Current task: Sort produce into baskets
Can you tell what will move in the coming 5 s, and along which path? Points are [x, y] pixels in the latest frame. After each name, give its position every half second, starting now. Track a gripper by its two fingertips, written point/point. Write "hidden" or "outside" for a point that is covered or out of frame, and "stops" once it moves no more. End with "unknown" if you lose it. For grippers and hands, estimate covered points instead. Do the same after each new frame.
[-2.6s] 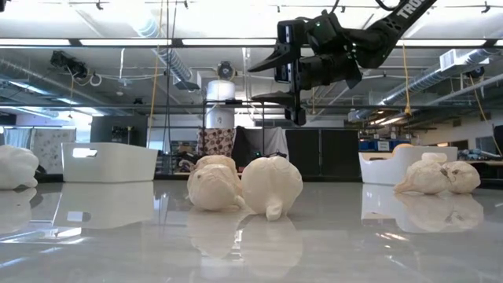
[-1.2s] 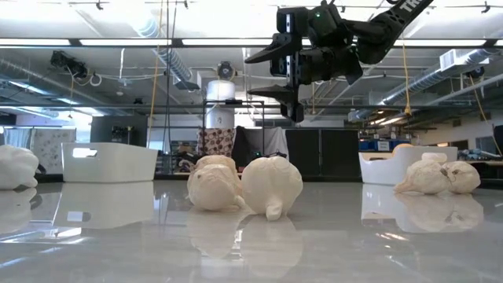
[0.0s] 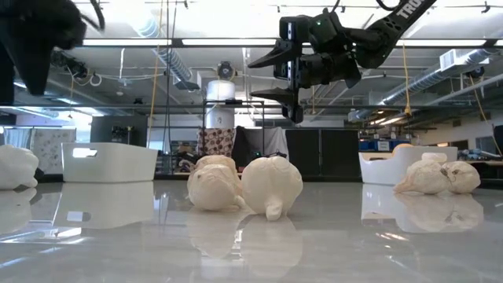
white bell pepper: [13, 167] [13, 167] [13, 167] [13, 167] [13, 167] [14, 168] [19, 160] [13, 117] [7, 74] hidden hidden
robot's left gripper: [5, 105]/[37, 95] [48, 131]/[64, 125] [68, 145]/[76, 138] [47, 164]/[50, 155] [33, 165]/[26, 151] [4, 182]/outside [16, 182]/[18, 175] [71, 149]/[79, 138] [29, 83]/[29, 62] outside outside

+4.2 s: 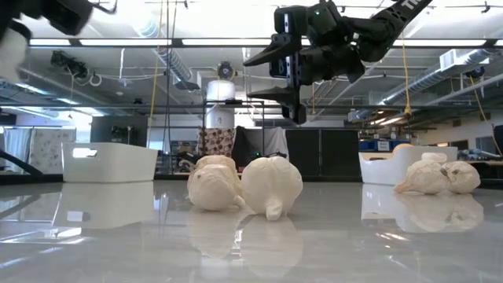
robot's left gripper: outside outside outside outside outside outside outside outside [58, 47]/[58, 25] [127, 74]/[125, 58] [185, 104]/[183, 84]
robot's right gripper: [244, 65]/[248, 95] [247, 74]/[251, 102] [247, 78]/[251, 104] [247, 81]/[252, 107] [253, 93]/[259, 118] [250, 94]/[255, 117] [239, 68]/[242, 93] [245, 82]/[250, 104] [254, 98]/[260, 120] [272, 121]/[281, 139] [326, 118]/[336, 129]

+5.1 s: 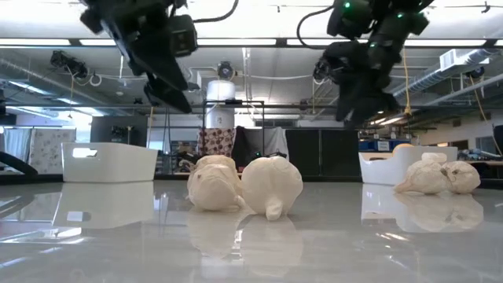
garlic bulb: [459, 178] [467, 177] [476, 176] [484, 175] hidden hidden hidden hidden hidden hidden hidden
robot's left gripper: [189, 111]/[185, 88] [194, 139]/[190, 115] [217, 121]/[226, 103] [222, 116]/[238, 87] [219, 114]/[239, 77] [219, 109]/[238, 78] [220, 111]/[236, 84] [217, 114]/[232, 91] [219, 112]/[228, 86] stops
robot's right gripper: [338, 122]/[349, 131] [371, 126]/[384, 135] [440, 140]/[459, 138] [450, 185]/[486, 181] [487, 168]/outside outside outside outside outside outside outside

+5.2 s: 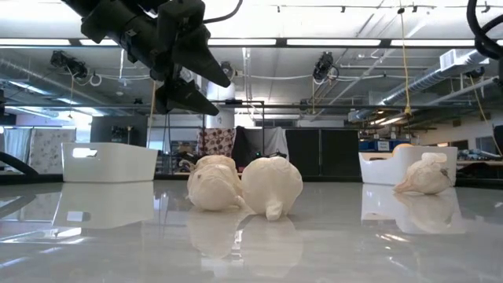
garlic bulb: hidden hidden [310, 78] [281, 47] [276, 45] [274, 41] [275, 43] [261, 57] [174, 73] hidden hidden
robot's left gripper: [218, 113]/[229, 85] [225, 103]/[239, 64] [237, 52]/[247, 8] [238, 26]/outside [256, 37]/outside [270, 44]/[274, 14] [272, 33]/[273, 27] [261, 44]/[262, 38] [185, 64]/[186, 59] [83, 64]/[83, 57] outside
robot's right gripper: outside [428, 122]/[440, 145] [305, 80]/[312, 97] [276, 40]/[278, 65] [270, 43]/[273, 64] [268, 41]/[271, 60] [268, 41]/[271, 61] [282, 69]/[289, 94] [306, 103]/[315, 122] [322, 118]/[331, 134] [348, 132]/[354, 146]

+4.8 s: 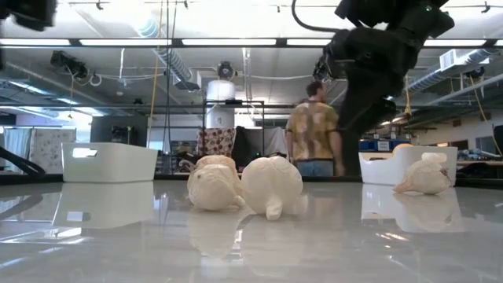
garlic bulb: [424, 178] [424, 178] [441, 178] [441, 178] [427, 170] [359, 121] [289, 50] [237, 0] hidden hidden [232, 0]
robot's right gripper: [339, 128]/[346, 143] [364, 143]/[369, 153] [430, 154]/[433, 156] [452, 170]/[450, 173] [452, 182]/[451, 186] [353, 106]/[357, 128] [285, 36]/[285, 68] outside/[234, 8] outside outside/[229, 0] outside/[230, 7]

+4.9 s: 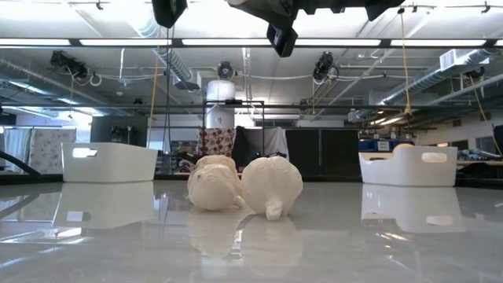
garlic bulb: [218, 174] [218, 174] [218, 174] [218, 174] [218, 174] [218, 174] [218, 175] [176, 131] [194, 24] hidden hidden
robot's left gripper: outside [189, 34]/[189, 34] [74, 36]/[74, 36] outside outside outside outside [86, 28]/outside outside outside outside
robot's right gripper: outside/[230, 3] [243, 25]/[248, 64] [294, 126]/[310, 148] [305, 141]/[317, 169] [242, 99]/[240, 131] [252, 167]/[244, 176] [253, 203]/[243, 203] [216, 144]/[216, 145] [223, 42]/[223, 43] outside outside

